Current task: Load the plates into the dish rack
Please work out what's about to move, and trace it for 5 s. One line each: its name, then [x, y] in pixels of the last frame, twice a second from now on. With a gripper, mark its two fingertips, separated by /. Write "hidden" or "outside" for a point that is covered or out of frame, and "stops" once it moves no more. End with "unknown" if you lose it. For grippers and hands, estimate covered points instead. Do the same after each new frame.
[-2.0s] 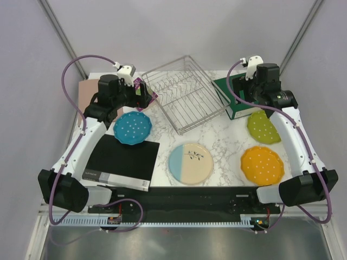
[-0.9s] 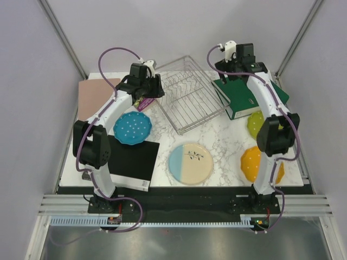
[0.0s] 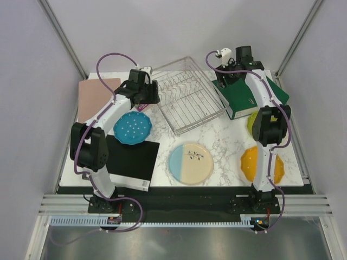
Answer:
robot's left gripper: [150, 100]/[160, 100] [151, 104]/[160, 104] [149, 105]/[158, 105] [144, 105]/[154, 105] [146, 99]/[155, 99] [148, 93]/[158, 94] [149, 75]/[159, 78] [145, 69]/[158, 71] [138, 81]/[155, 82] [153, 155]/[164, 155] [163, 164]/[171, 164]
robot's right gripper: [218, 85]/[227, 79] [217, 82]/[225, 76] [216, 90]/[222, 85] [216, 92]/[219, 90] [220, 96]/[220, 96] [221, 101]/[221, 101] [217, 102]/[217, 102] [215, 98]/[215, 98] [212, 99]/[221, 97] [209, 149]/[216, 149] [206, 158]/[212, 159]

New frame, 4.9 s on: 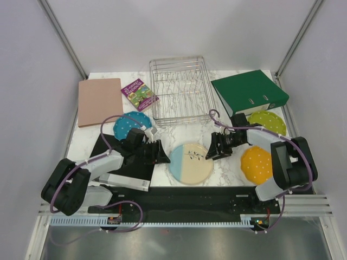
cream and light blue plate: [190, 163] [190, 163] [194, 160] [203, 145] [206, 89] [206, 63] [205, 65] [202, 71] stops
blue dotted plate: [133, 128] [133, 128] [133, 128] [133, 128] [133, 128] [133, 128] [133, 128] [133, 128] [133, 128] [134, 127] [135, 120]
robot's left gripper: [162, 162]/[170, 161] [170, 163]/[171, 163] [172, 163]/[172, 163] [165, 139]/[173, 140] [146, 106]/[160, 108] [136, 112]/[149, 112] [135, 115]/[148, 114] [132, 116]/[144, 114] [111, 123]/[122, 118] [115, 128]/[122, 125] [119, 125]/[119, 125]
robot's right gripper: [206, 158]/[212, 159] [206, 159]/[211, 161] [206, 162]/[208, 163] [213, 141]/[214, 141] [214, 79]/[216, 78] [216, 52]/[218, 52] [211, 56]/[213, 57] [206, 65]/[208, 65] [205, 57]/[218, 56] [188, 80]/[201, 75] [189, 99]/[200, 94]

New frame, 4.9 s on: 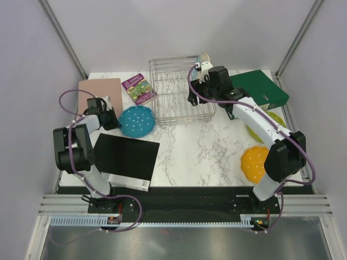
blue dotted plate: [137, 121] [128, 113] [131, 107] [134, 106] [135, 106] [138, 106] [170, 74] [189, 59] [192, 63] [193, 69] [194, 73]
robot's left gripper: [120, 126]/[120, 126] [110, 115]/[110, 115] [111, 106]/[111, 106] [113, 105]/[113, 105] [115, 104]/[115, 104] [115, 102]/[117, 102] [103, 101]/[115, 98] [109, 103]/[121, 101] [109, 105]/[121, 103] [110, 106]/[122, 105] [112, 107]/[125, 106]
robot's right gripper: [189, 99]/[201, 94] [181, 100]/[192, 94] [165, 106]/[171, 104] [152, 98]/[155, 98] [148, 106]/[152, 106] [152, 105]/[153, 105] [178, 72]/[180, 72] [195, 56]/[198, 55] [200, 63]/[203, 63] [195, 70]/[198, 70] [194, 70]/[206, 67]

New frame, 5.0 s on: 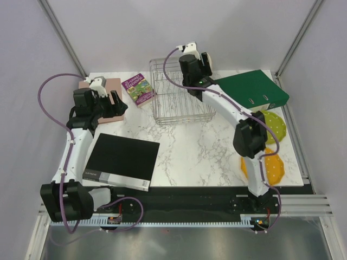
orange dotted plate: [262, 165] [262, 165] [262, 165] [261, 165] [238, 163] [235, 163] [235, 163] [235, 163] [235, 163] [222, 162] [202, 159]
robot's left gripper: [114, 107]/[127, 106] [134, 115]/[146, 117] [141, 138]/[151, 137] [141, 140]/[151, 138] [141, 140]/[151, 138] [138, 138]/[149, 137] [169, 152]/[177, 154] [201, 150]/[210, 154] [214, 157]/[221, 160] [204, 158]/[208, 159] [174, 152]/[178, 153]
robot's right gripper: [195, 68]/[209, 65] [249, 111]/[250, 111] [255, 157]/[255, 157] [246, 161]/[246, 161] [209, 159]/[209, 159] [172, 151]/[172, 150] [225, 129]/[228, 125] [264, 151]/[267, 149] [264, 159]/[267, 156] [259, 154]/[262, 151] [229, 145]/[232, 142]

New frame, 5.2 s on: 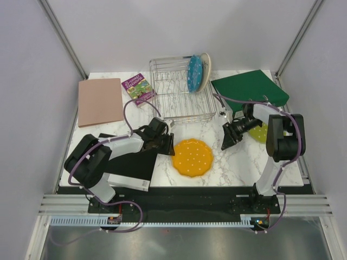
orange dotted plate: [192, 158] [194, 162] [193, 161] [195, 161] [198, 138] [179, 74] [172, 56] [183, 60] [184, 68] [183, 74] [188, 74]
robot's left gripper: [170, 154]/[174, 154] [176, 157]/[176, 157] [176, 157]/[176, 157] [175, 156]/[179, 156] [160, 121]/[166, 122] [145, 113]/[152, 113] [141, 111]/[148, 111] [141, 116]/[148, 115] stops
robot's right gripper: [222, 149]/[224, 147] [209, 157]/[211, 157] [204, 157]/[206, 157] [205, 158]/[206, 158] [209, 134]/[210, 133] [195, 62]/[198, 61] [176, 58]/[180, 58] [193, 58]/[197, 58] [190, 67]/[193, 66] [188, 73]/[191, 73] [190, 66]/[197, 65]

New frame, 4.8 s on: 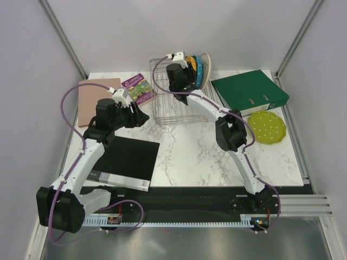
green dotted plate: [267, 127] [267, 127] [267, 127] [266, 127] [258, 133] [235, 147] [196, 160] stops
robot's left gripper: [140, 117]/[148, 116] [137, 114]/[151, 114] [136, 117]/[151, 119] [136, 121]/[150, 122] [131, 119]/[146, 118] [121, 120]/[137, 116] [111, 126]/[127, 120] [138, 145]/[148, 141] [162, 156]/[168, 154] [168, 156]/[175, 154] [176, 159]/[176, 159]
robot's right gripper: [189, 72]/[196, 71] [191, 64]/[208, 60] [254, 117]/[254, 117] [257, 133]/[257, 133] [246, 138]/[246, 138] [217, 154]/[217, 154] [175, 160]/[175, 160] [195, 136]/[199, 131] [216, 150]/[221, 151] [212, 154]/[217, 155] [205, 155]/[209, 157]

